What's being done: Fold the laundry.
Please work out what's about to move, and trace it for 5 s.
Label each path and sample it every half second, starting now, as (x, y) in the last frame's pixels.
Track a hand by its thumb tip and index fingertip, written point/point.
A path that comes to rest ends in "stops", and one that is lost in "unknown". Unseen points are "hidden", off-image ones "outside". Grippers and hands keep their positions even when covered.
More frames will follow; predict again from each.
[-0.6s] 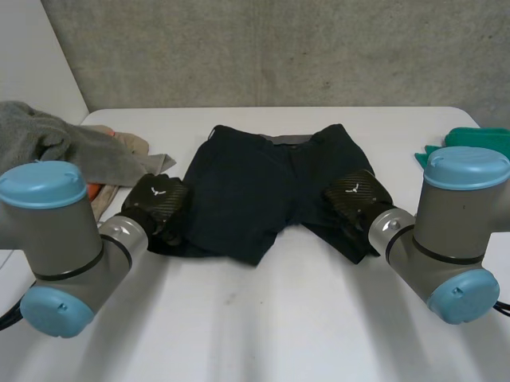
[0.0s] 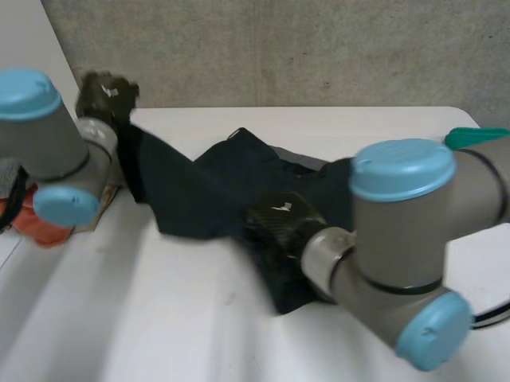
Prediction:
dark navy shorts: (256, 205) (243, 211) (230, 217) (262, 206) (310, 174) (297, 124) (276, 180) (281, 182) (288, 195) (288, 139) (277, 50)
left robot hand: (127, 121)/(135, 105) (182, 191)/(189, 174) (237, 262)/(244, 244) (221, 224)/(229, 210) (171, 135)/(179, 127) outside (211, 210)/(224, 182) (248, 229)/(259, 209) (219, 189)/(230, 177) (170, 170)/(180, 166) outside
right robot hand: (263, 255)/(251, 234) (288, 241)/(274, 222) (313, 228)/(298, 211) (359, 201)/(342, 185) (398, 143)/(381, 126) (361, 41)/(349, 27) (341, 118)/(328, 101) (342, 118)/(328, 103) (356, 174)/(342, 159) (359, 237)/(341, 222) outside

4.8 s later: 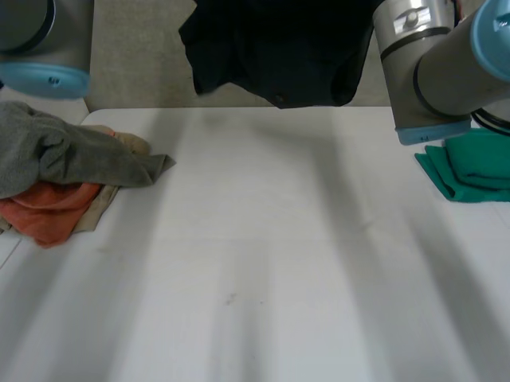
dark navy shorts: (282, 28) (270, 83) (258, 138) (250, 170) (273, 203) (301, 213) (287, 76) (284, 158) (297, 258) (286, 259) (285, 257)
left robot hand: outside outside outside (143, 126)/(152, 120) (150, 194)/(162, 187) (171, 292)/(190, 278) outside (176, 232)/(190, 219) (171, 306)/(189, 290) (219, 208)/(241, 180) (222, 207)/(243, 187)
right robot hand: outside outside outside (308, 242)/(300, 222) (350, 251)/(339, 238) (413, 283)/(398, 268) outside (378, 228)/(364, 214) (406, 301)/(390, 286) (394, 290)/(375, 271) (395, 288)/(376, 269)

